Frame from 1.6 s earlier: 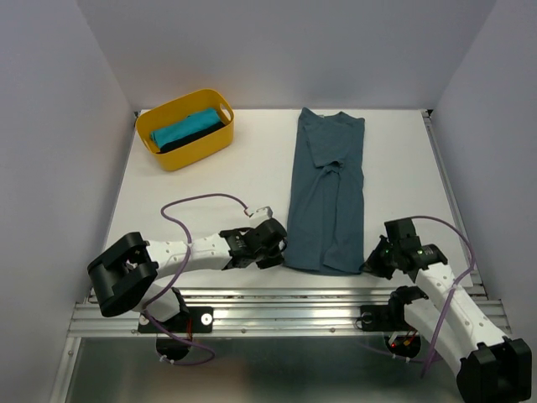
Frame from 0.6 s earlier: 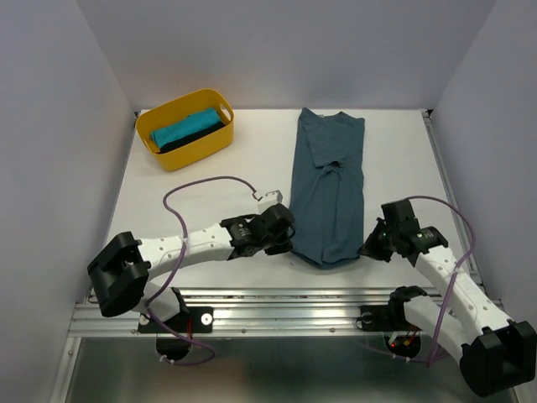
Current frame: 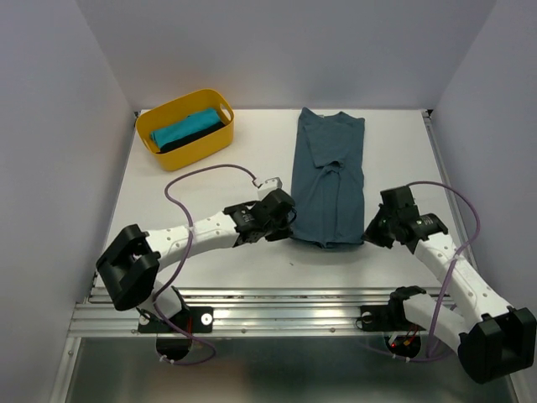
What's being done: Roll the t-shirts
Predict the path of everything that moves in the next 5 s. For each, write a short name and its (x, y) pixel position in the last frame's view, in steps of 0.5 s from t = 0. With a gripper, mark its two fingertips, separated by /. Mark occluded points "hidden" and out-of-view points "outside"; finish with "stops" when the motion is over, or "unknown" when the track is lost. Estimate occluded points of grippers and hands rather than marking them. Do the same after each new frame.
robot's left gripper: (290, 232)/(290, 232) (295, 220)/(295, 220) (292, 228)/(292, 228) (291, 246)/(291, 246) (284, 256)/(284, 256) (291, 250)/(291, 250) (294, 235)/(294, 235) (292, 234)/(292, 234) (293, 227)/(293, 227) stops
robot's right gripper: (364, 237)/(364, 237) (366, 232)/(366, 232) (364, 233)/(364, 233) (362, 239)/(362, 239) (363, 244)/(363, 244) (364, 245)/(364, 245) (365, 241)/(365, 241) (366, 237)/(366, 237) (367, 231)/(367, 231) (358, 211)/(373, 220) (346, 235)/(346, 235)

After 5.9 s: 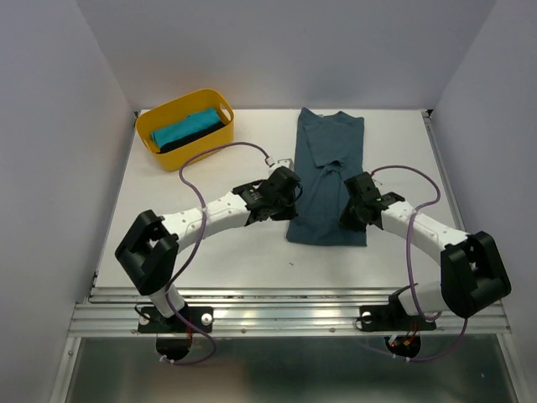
slate blue t-shirt: (329, 181) (329, 181) (329, 181) (328, 181) (322, 184) (310, 197) (309, 199) (310, 201) (311, 203) (313, 199) (314, 194)
robot's left gripper: (295, 214)/(295, 214) (294, 226)/(294, 226) (296, 221)/(296, 221) (295, 226)/(295, 226) (287, 234)/(287, 234) (265, 245)/(265, 245) (264, 246)/(264, 246) (263, 239)/(263, 239) (282, 203)/(282, 203) (282, 205)/(282, 205) (283, 193)/(283, 193)
robot's right gripper: (342, 225)/(342, 225) (348, 229)/(348, 229) (354, 220)/(354, 220) (357, 233)/(357, 233) (330, 242)/(330, 242) (330, 253)/(330, 253) (331, 263)/(331, 263) (341, 255)/(341, 255) (349, 228)/(349, 228) (346, 215)/(346, 215) (349, 200)/(352, 201)

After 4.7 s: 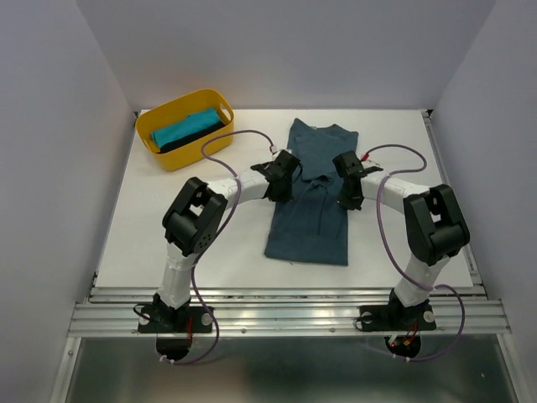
slate blue t-shirt: (315, 196) (314, 192) (314, 192) (314, 192) (314, 192) (314, 191) (315, 188) (315, 185) stops
robot's left gripper: (285, 199)/(285, 199) (278, 176)/(280, 176) (249, 231)/(267, 228) (262, 248)/(274, 245) (267, 251)/(275, 249) (273, 245)/(273, 245) (274, 237)/(274, 237) (275, 228)/(275, 228) (276, 223)/(276, 223) (277, 213)/(277, 213) (269, 210)/(279, 207)
robot's right gripper: (348, 206)/(348, 206) (349, 191)/(366, 201) (341, 240)/(361, 253) (341, 257)/(350, 264) (344, 258)/(349, 262) (349, 259)/(349, 259) (352, 249)/(352, 249) (353, 239)/(353, 239) (353, 231)/(353, 231) (354, 222)/(354, 222) (352, 215)/(354, 216)

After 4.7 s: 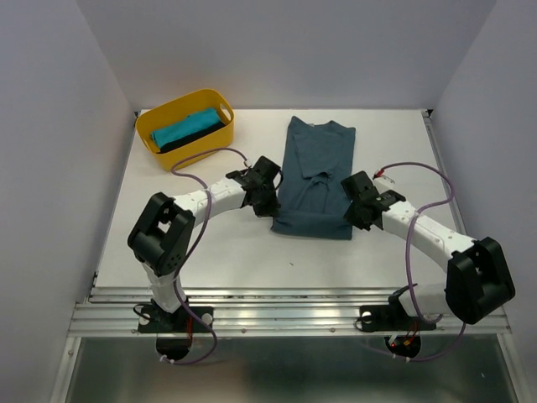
robot's left gripper: (276, 214)/(276, 214) (265, 206)/(278, 203) (285, 204)/(286, 204) (289, 214)/(289, 214) (278, 209)/(278, 209) (277, 204)/(277, 204) (274, 212)/(274, 212) (265, 205)/(275, 203) (262, 227)/(280, 222) (265, 228)/(279, 223) (272, 226)/(274, 225)
robot's right gripper: (353, 220)/(353, 220) (350, 211)/(355, 214) (350, 199)/(350, 199) (343, 220)/(343, 220) (341, 211)/(341, 211) (318, 207)/(318, 207) (320, 216)/(320, 216) (338, 203)/(353, 212) (345, 237)/(360, 251) (346, 235)/(357, 246) (349, 237)/(353, 240)

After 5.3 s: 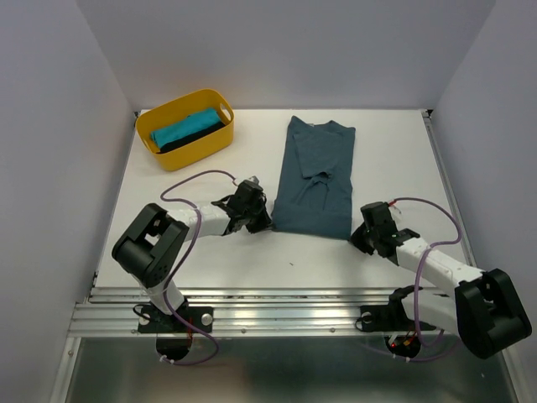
slate blue t-shirt: (315, 181) (310, 187) (305, 194) (305, 194) (305, 194) (305, 196) (305, 199) (305, 206) (305, 203) (305, 199) (304, 197)
robot's left gripper: (273, 225)/(273, 225) (268, 235)/(268, 235) (263, 243)/(263, 243) (263, 244)/(263, 244) (263, 244)/(263, 244) (263, 244)/(263, 244) (267, 253)/(267, 253) (269, 254)/(269, 254) (268, 249)/(268, 249) (267, 240)/(267, 240) (266, 228)/(266, 228)
robot's right gripper: (350, 239)/(350, 239) (342, 240)/(343, 241) (338, 245)/(350, 255) (337, 237)/(351, 246) (336, 250)/(344, 255) (338, 251)/(338, 251) (342, 256)/(342, 256) (348, 258)/(348, 258) (349, 252)/(349, 252) (348, 242)/(348, 242) (346, 233)/(346, 233)

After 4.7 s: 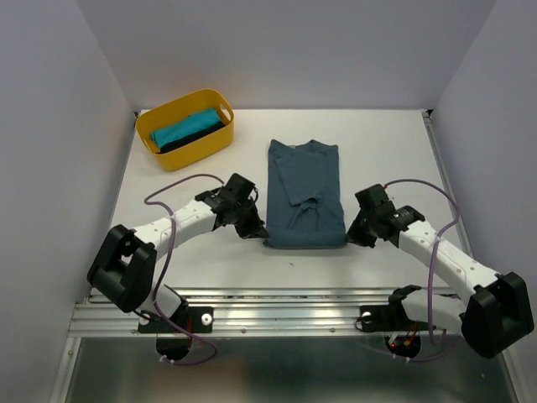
robot's left gripper: (266, 234)/(266, 234) (267, 225)/(267, 225) (261, 219)/(265, 217) (251, 206)/(260, 203) (253, 200)/(261, 198) (268, 243)/(268, 243) (270, 246)/(270, 246) (279, 226)/(279, 226) (265, 232)/(265, 232) (255, 237)/(255, 237) (267, 234)/(267, 234)
robot's right gripper: (348, 239)/(348, 239) (345, 230)/(345, 230) (344, 219)/(346, 220) (340, 204)/(348, 208) (324, 222)/(332, 224) (330, 241)/(331, 242) (334, 250)/(335, 251) (331, 254)/(331, 254) (321, 251)/(321, 252) (323, 245)/(329, 248) (299, 247)/(305, 249)

